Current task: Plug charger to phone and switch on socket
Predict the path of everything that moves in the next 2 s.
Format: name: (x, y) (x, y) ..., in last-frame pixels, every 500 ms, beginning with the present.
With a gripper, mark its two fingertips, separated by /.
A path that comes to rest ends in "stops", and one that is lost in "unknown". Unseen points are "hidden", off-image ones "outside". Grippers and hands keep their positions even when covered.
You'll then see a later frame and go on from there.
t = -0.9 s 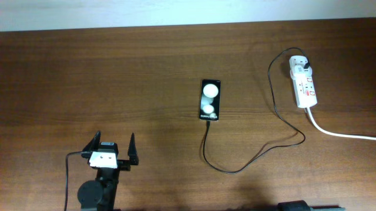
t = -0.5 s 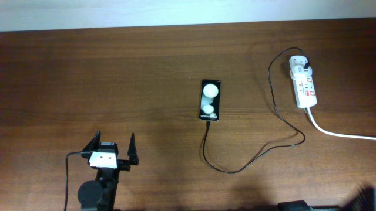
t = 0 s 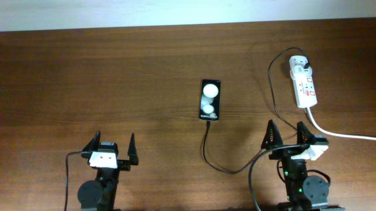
robot's right gripper: (272, 121)/(299, 122) (267, 125)/(294, 127) (278, 125)/(310, 128) (278, 125)/(310, 127) (270, 126)/(302, 126)

